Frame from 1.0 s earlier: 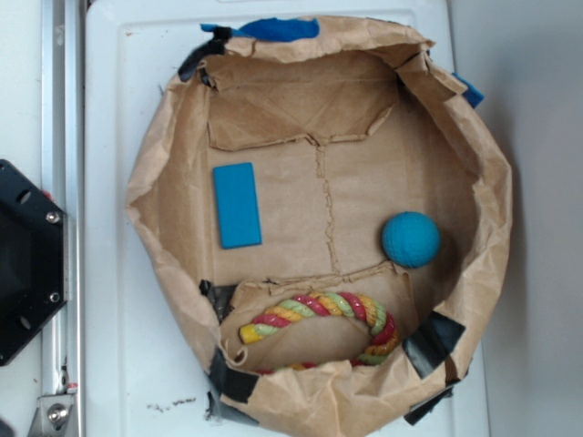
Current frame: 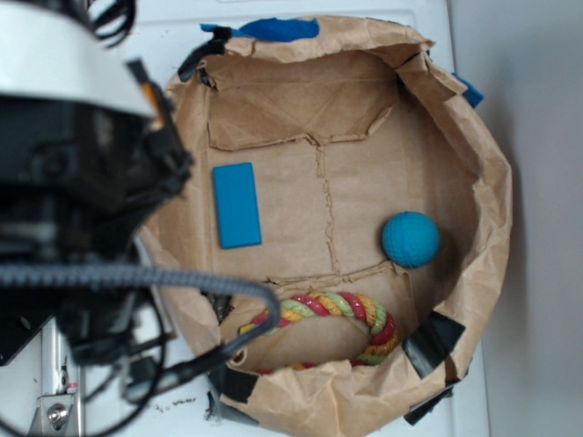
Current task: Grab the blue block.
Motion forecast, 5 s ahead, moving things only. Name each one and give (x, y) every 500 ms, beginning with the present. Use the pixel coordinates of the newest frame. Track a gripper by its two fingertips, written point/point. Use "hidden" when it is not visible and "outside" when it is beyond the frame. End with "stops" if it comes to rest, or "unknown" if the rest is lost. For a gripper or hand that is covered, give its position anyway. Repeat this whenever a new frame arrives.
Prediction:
robot's right gripper: (98, 168)/(146, 303) (139, 181)/(237, 275) (139, 187)/(238, 278) (199, 183)/(294, 243) (226, 197)/(308, 240) (247, 195)/(325, 234) (222, 200)/(299, 236) (204, 191)/(279, 231) (204, 192)/(279, 231) (208, 200)/(286, 231) (222, 201)/(303, 216)

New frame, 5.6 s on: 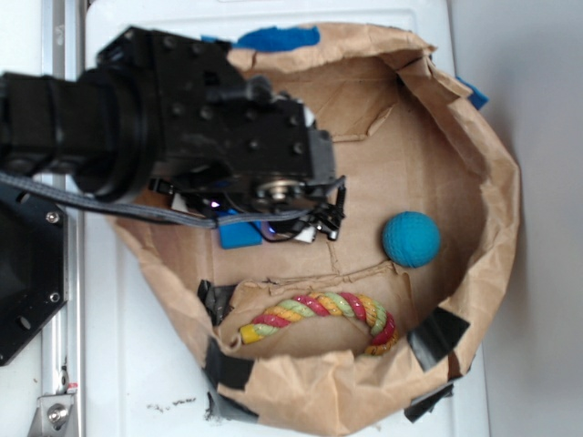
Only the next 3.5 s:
blue rectangular block: (237, 206) (237, 206) (235, 206) (241, 206) (257, 206) (250, 181) (251, 165) hidden
blue textured ball: (411, 239) (410, 239) (409, 239) (394, 242) (370, 247) (388, 229) (408, 197) (418, 162)
robot's right gripper: (210, 203)/(287, 220) (198, 203)/(274, 220) (189, 217)/(264, 236) (209, 222)/(279, 245) (222, 220)/(278, 237) (222, 191)/(277, 224) (233, 150)/(271, 213) (253, 141)/(285, 224)

